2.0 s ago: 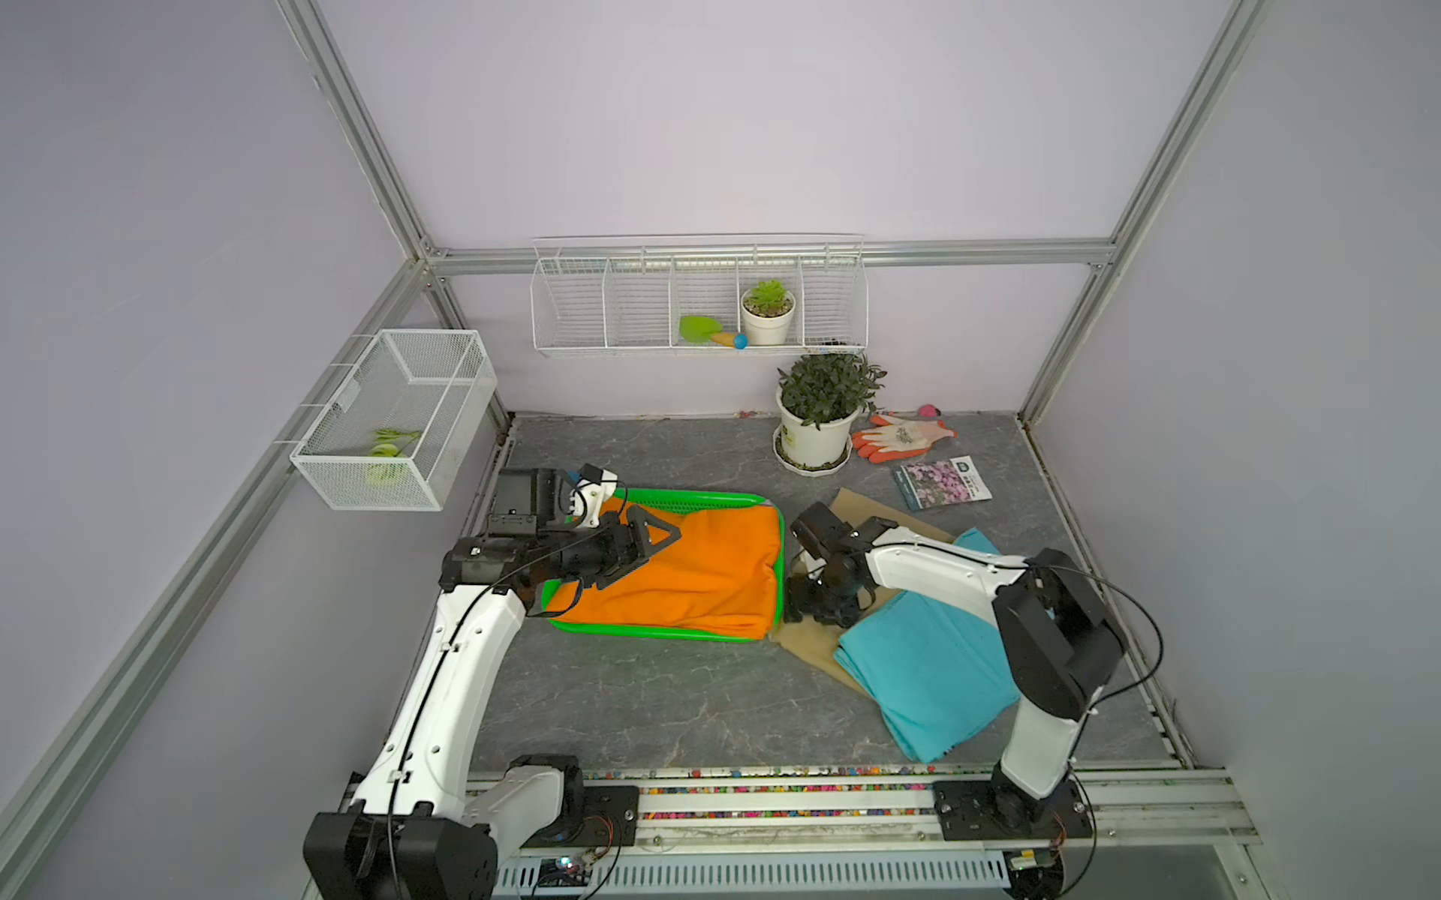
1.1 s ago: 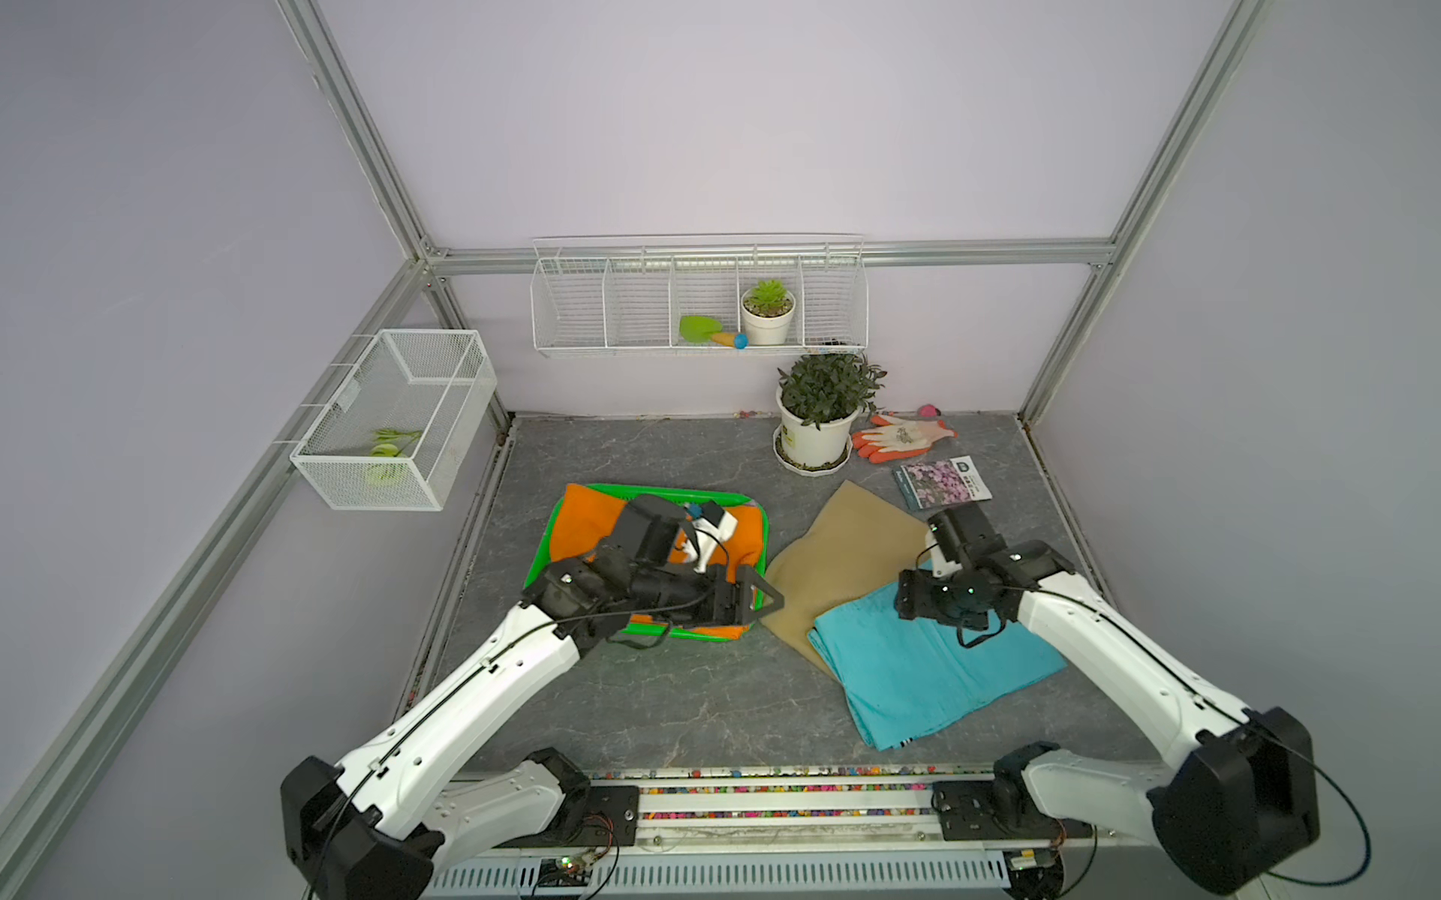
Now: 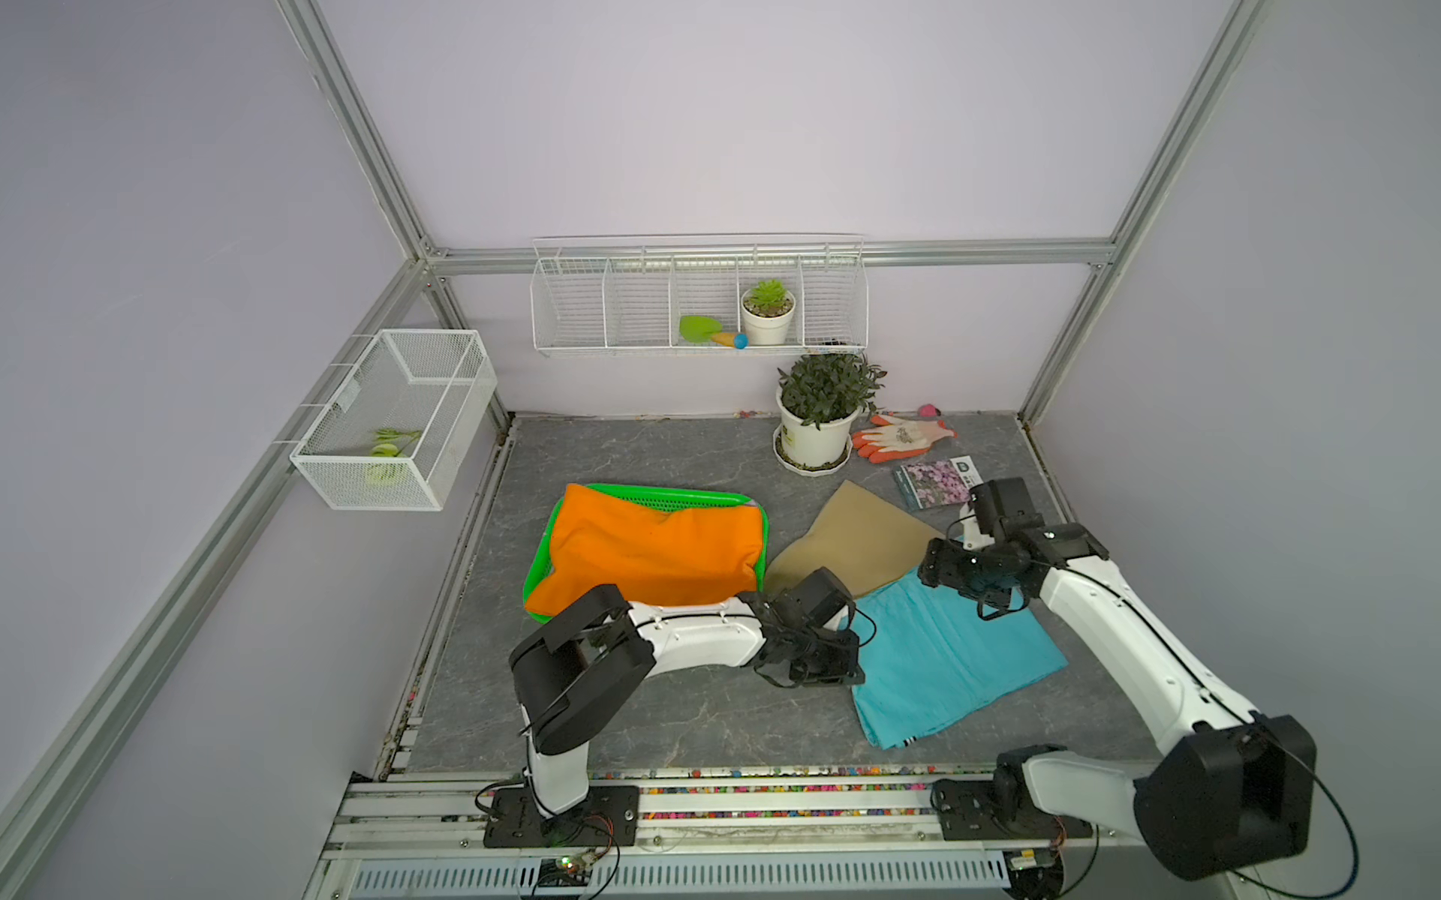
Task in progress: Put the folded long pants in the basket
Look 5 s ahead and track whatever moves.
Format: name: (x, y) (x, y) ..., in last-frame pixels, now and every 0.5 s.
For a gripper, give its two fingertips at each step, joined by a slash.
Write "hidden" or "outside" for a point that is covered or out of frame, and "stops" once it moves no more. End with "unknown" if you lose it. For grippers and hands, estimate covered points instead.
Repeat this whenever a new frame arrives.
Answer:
teal folded pants: (941, 652) (928, 617) (901, 592) (896, 587) (896, 587) (887, 580) (839, 545) (718, 529) (650, 545) (640, 556) (639, 558)
left gripper: (862, 679)/(858, 668) (860, 621)/(851, 619) (821, 591)/(812, 592) (813, 585)/(804, 587) (813, 585)/(804, 587) (803, 577)/(794, 579) (752, 534)/(743, 540) (625, 516)/(616, 523) (561, 524)/(552, 531) (561, 535)/(552, 542) (563, 527)/(541, 535)
right gripper: (921, 571)/(928, 583) (928, 553)/(937, 565) (948, 563)/(980, 591) (955, 563)/(990, 594) (956, 557)/(984, 580) (957, 556)/(968, 567) (927, 533)/(936, 543) (821, 519)/(830, 528) (749, 532)/(758, 539) (739, 544)/(748, 553) (740, 532)/(752, 541)

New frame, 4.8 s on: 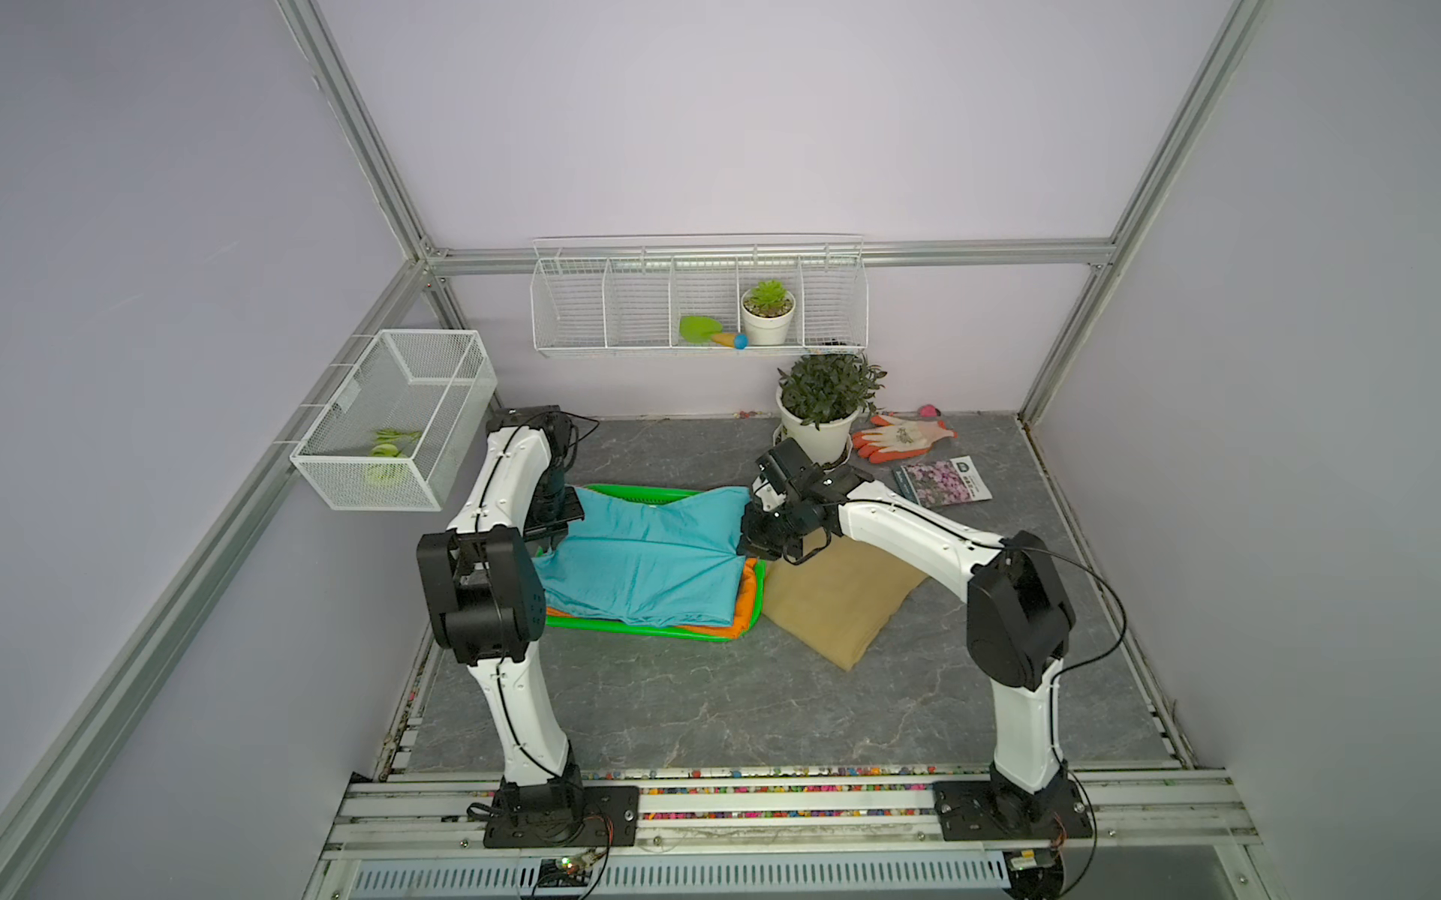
left gripper: (563, 538)/(554, 544) (563, 511)/(522, 522) (588, 583)/(540, 596) (583, 583)/(536, 598) (583, 566)/(533, 586) (583, 549)/(533, 571) (583, 528)/(539, 544) (623, 502)/(592, 517) (703, 510)/(688, 526) (716, 548)/(703, 560) (687, 543)/(676, 556)
right gripper: (739, 547)/(748, 556) (743, 511)/(759, 520) (729, 490)/(743, 500) (725, 493)/(736, 500) (739, 481)/(751, 491) (747, 487)/(761, 498) (733, 560)/(747, 569) (765, 567)/(780, 578) (827, 541)/(844, 556) (817, 603)/(835, 625) (800, 626)/(818, 655)

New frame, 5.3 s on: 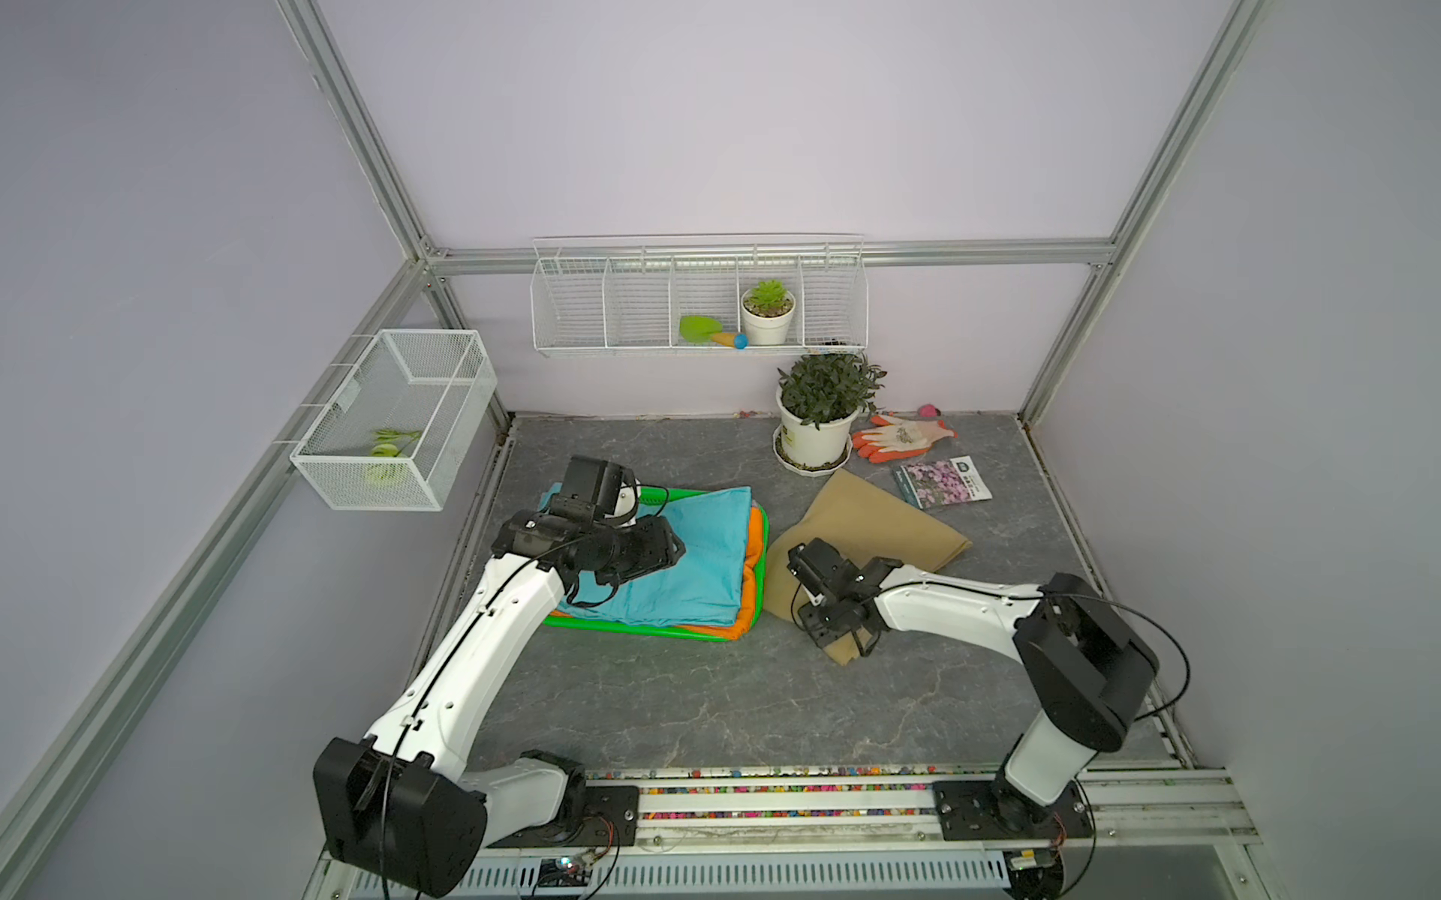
tan folded pants: (858, 562) (858, 561) (863, 567) (892, 582) (928, 605) (928, 605) (929, 605) (930, 598) (905, 580) stops
flower seed packet: (941, 481) (941, 481) (942, 480) (949, 473) (973, 466) stops
left gripper: (684, 547)/(673, 560) (691, 544)/(680, 558) (702, 544)/(689, 557) (735, 554)/(720, 565) (821, 582)/(808, 589) (861, 624)/(849, 621) (867, 639)/(860, 630) (856, 619)/(847, 619) (822, 592)/(813, 594) stops
right gripper: (802, 617)/(819, 646) (822, 587)/(837, 603) (857, 530)/(877, 546) (893, 553)/(942, 585) (919, 561)/(973, 601) (921, 564)/(975, 605) (923, 567)/(977, 607) (956, 554)/(1004, 595) (983, 544)/(1024, 585) (957, 540)/(990, 569) (960, 560)/(982, 572)

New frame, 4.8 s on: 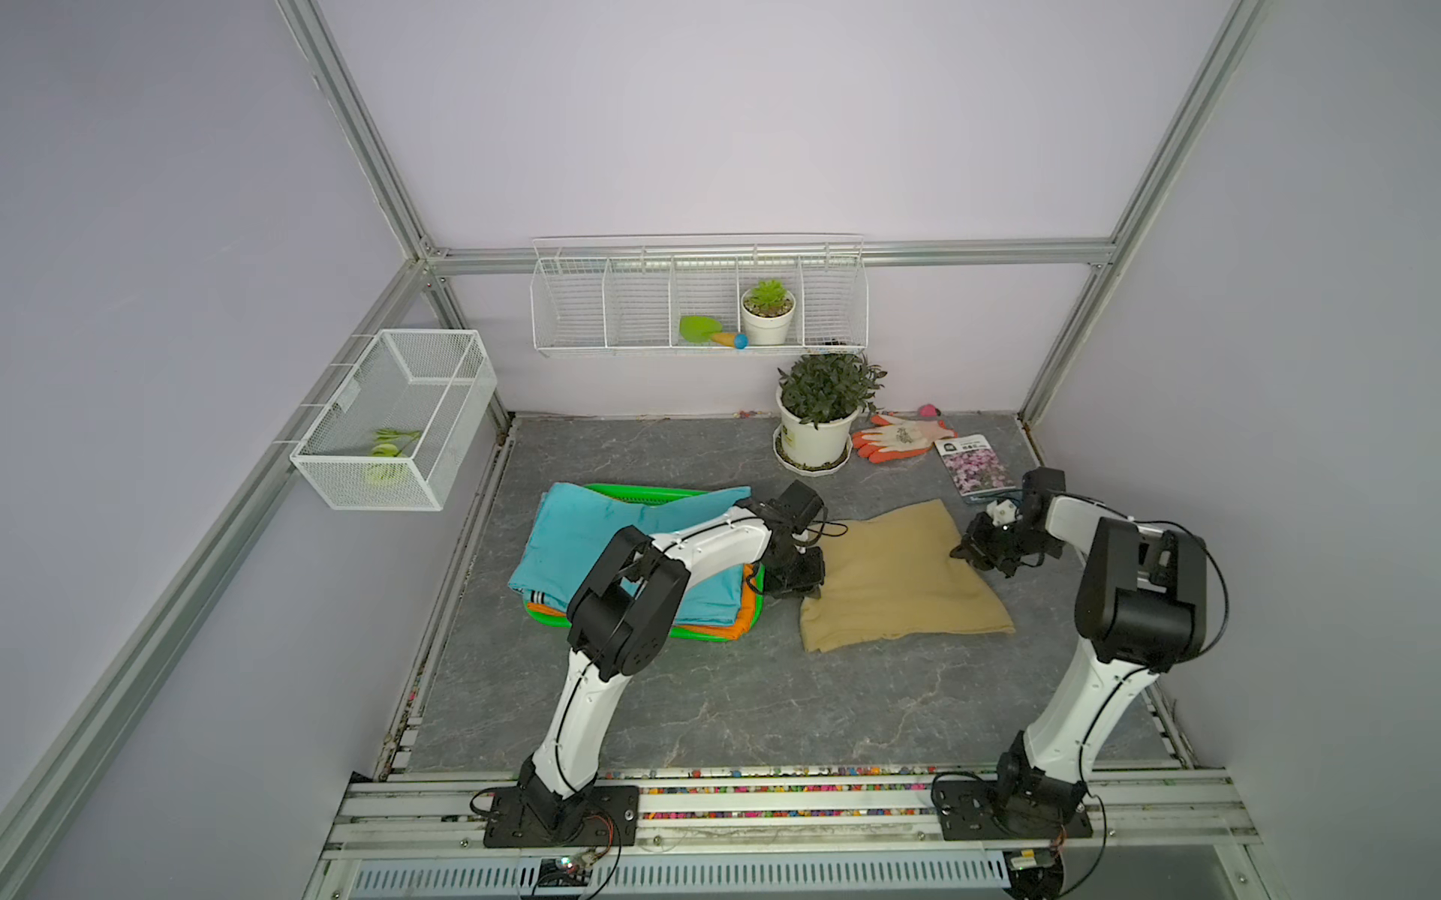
tan folded pants: (901, 580) (912, 585) (923, 587) (857, 557) (790, 526) (688, 527) (637, 534) (630, 547) (636, 562) stops
left gripper: (819, 592)/(811, 594) (842, 603)/(808, 610) (856, 612)/(844, 610) (781, 568)/(771, 570) (706, 524)/(697, 530) (606, 523)/(595, 529) (549, 532)/(538, 540) (536, 542)/(525, 551) (556, 554)/(545, 561) stops
right gripper: (950, 553)/(975, 567) (975, 569)/(993, 580) (975, 569)/(991, 578) (923, 542)/(935, 551) (871, 514)/(880, 523) (764, 511)/(773, 520) (712, 520)/(721, 529) (712, 533)/(720, 542) (708, 547)/(720, 564) (720, 527)/(734, 543) (714, 520)/(733, 536)

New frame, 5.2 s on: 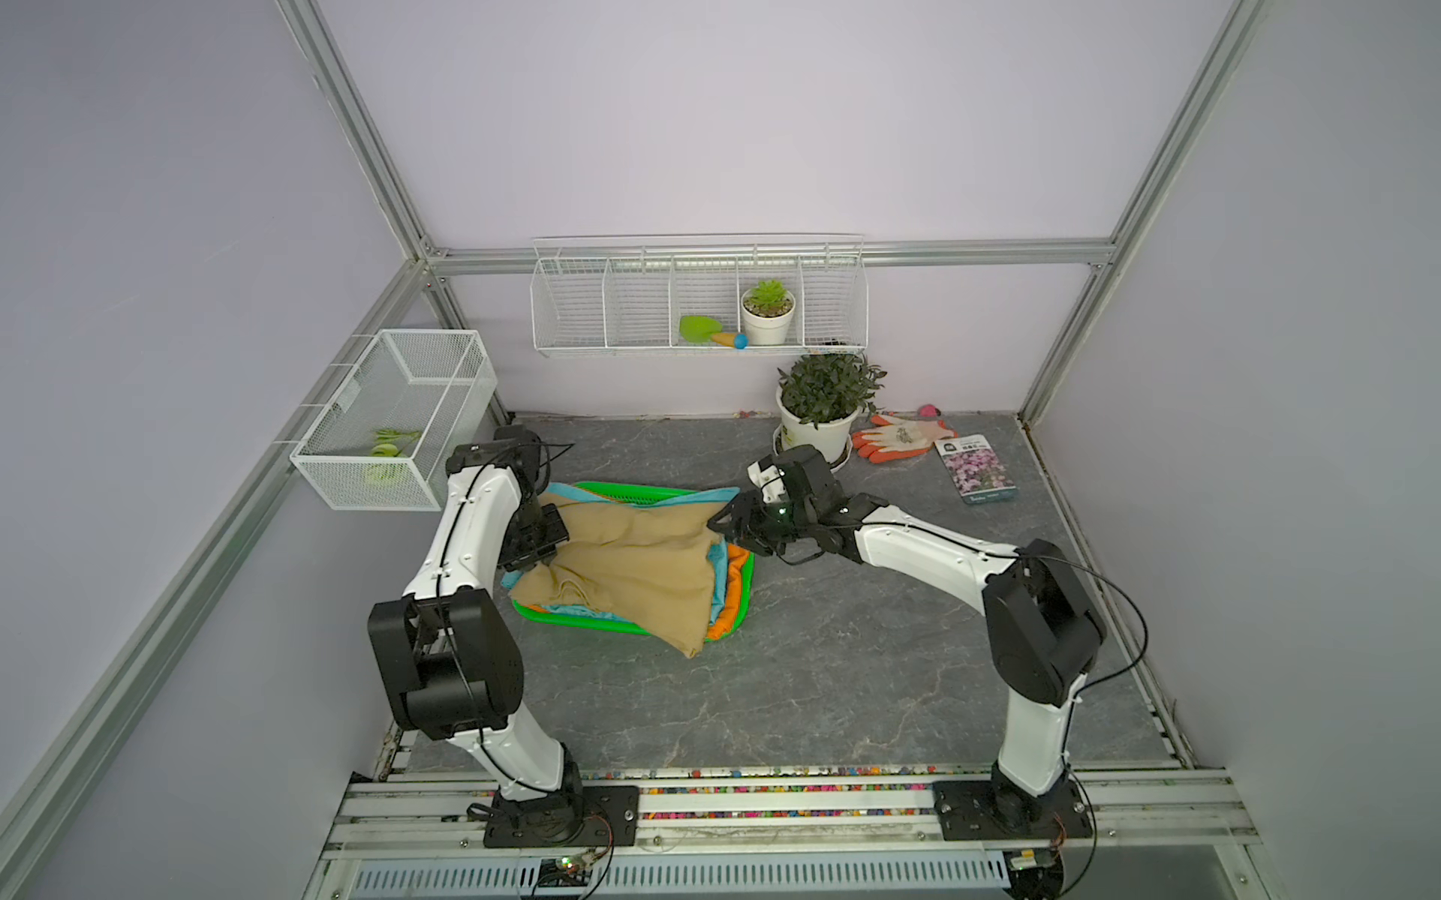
teal folded pants: (626, 558) (626, 558) (626, 558) (626, 558) (626, 558) (626, 558) (638, 558) (698, 560) (738, 562) stops
tan folded pants: (628, 567) (627, 567) (627, 566) (630, 562) (630, 558) (626, 556) (639, 557) (707, 562) (747, 565) stops
green plastic basket: (637, 560) (637, 560) (637, 560) (637, 560) (637, 560) (637, 560) (650, 561) (714, 565) (754, 567) stops
orange folded pants: (639, 562) (639, 562) (639, 562) (639, 562) (639, 562) (639, 562) (652, 563) (716, 565) (754, 567) stops
left gripper: (554, 551)/(543, 560) (554, 551)/(543, 560) (554, 551)/(543, 560) (554, 551)/(543, 560) (552, 549)/(537, 559) (539, 533)/(506, 551) (555, 532)/(527, 548) (617, 527)/(594, 545) (661, 539)/(641, 553) (661, 530)/(650, 535) (675, 517)/(666, 523)
right gripper: (707, 522)/(729, 540) (699, 524)/(722, 543) (693, 523)/(716, 542) (707, 500)/(718, 509) (720, 490)/(731, 502) (734, 511)/(749, 528) (749, 565)/(760, 576) (815, 556)/(824, 568) (851, 539)/(862, 554) (820, 561)/(842, 579) (824, 574)/(844, 589)

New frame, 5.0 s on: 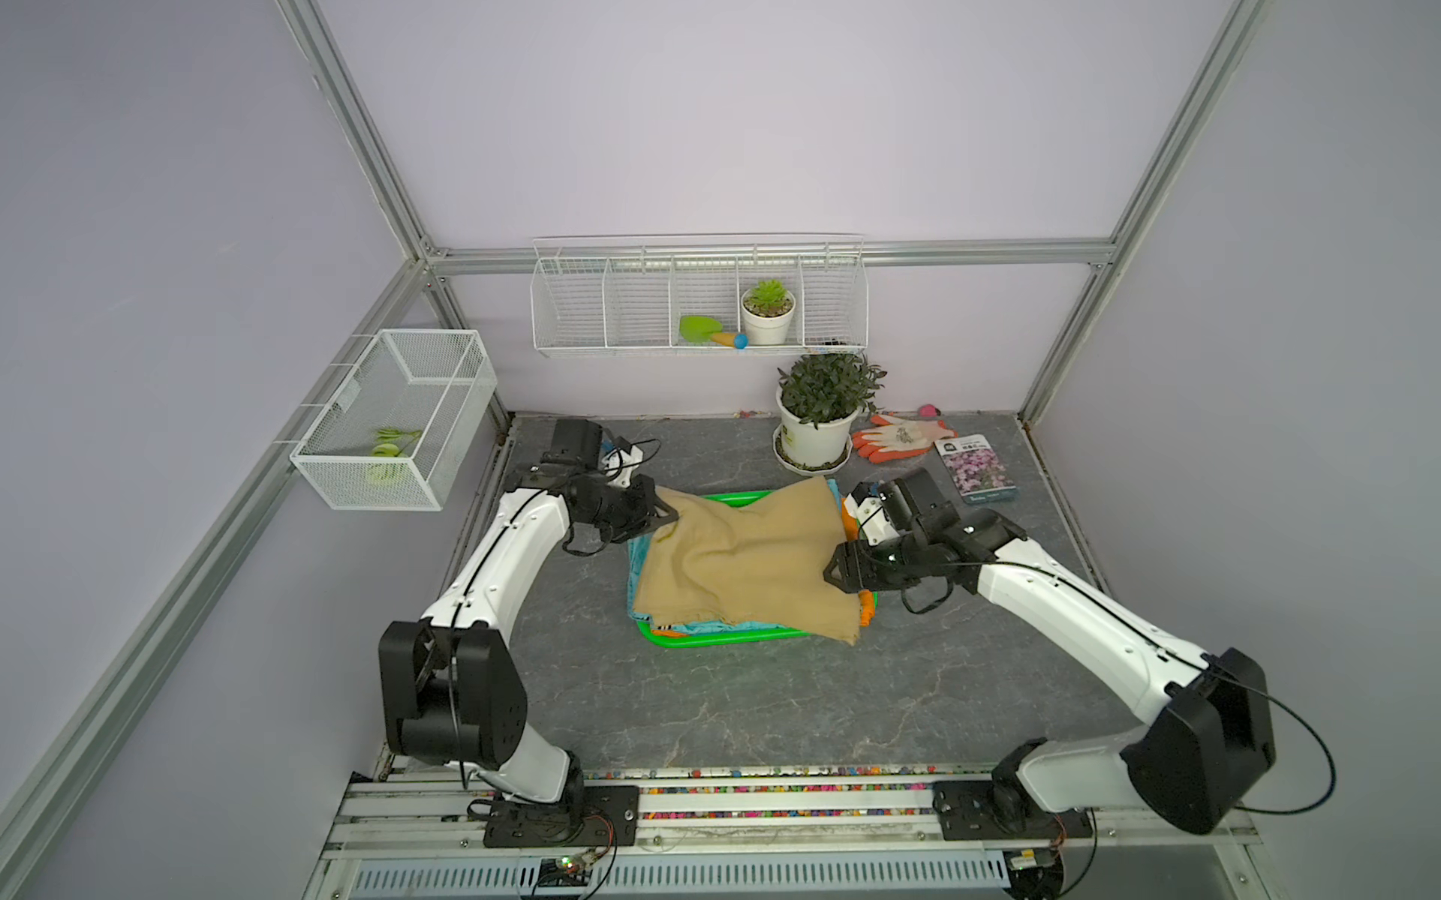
left gripper: (678, 515)/(669, 522) (644, 535)/(628, 542) (673, 568)/(655, 580) (695, 558)/(677, 573) (707, 500)/(694, 513) (673, 515)/(657, 533) (700, 574)/(684, 589) (673, 594)/(657, 608) (607, 568)/(576, 581) (595, 576)/(518, 597) (598, 542)/(520, 564)
right gripper: (824, 574)/(844, 589) (826, 574)/(847, 589) (841, 580)/(857, 592) (830, 558)/(845, 570) (790, 504)/(808, 520) (808, 481)/(831, 500) (822, 517)/(847, 538) (860, 571)/(876, 588) (929, 539)/(950, 557) (945, 558)/(1020, 567) (940, 544)/(1020, 557)

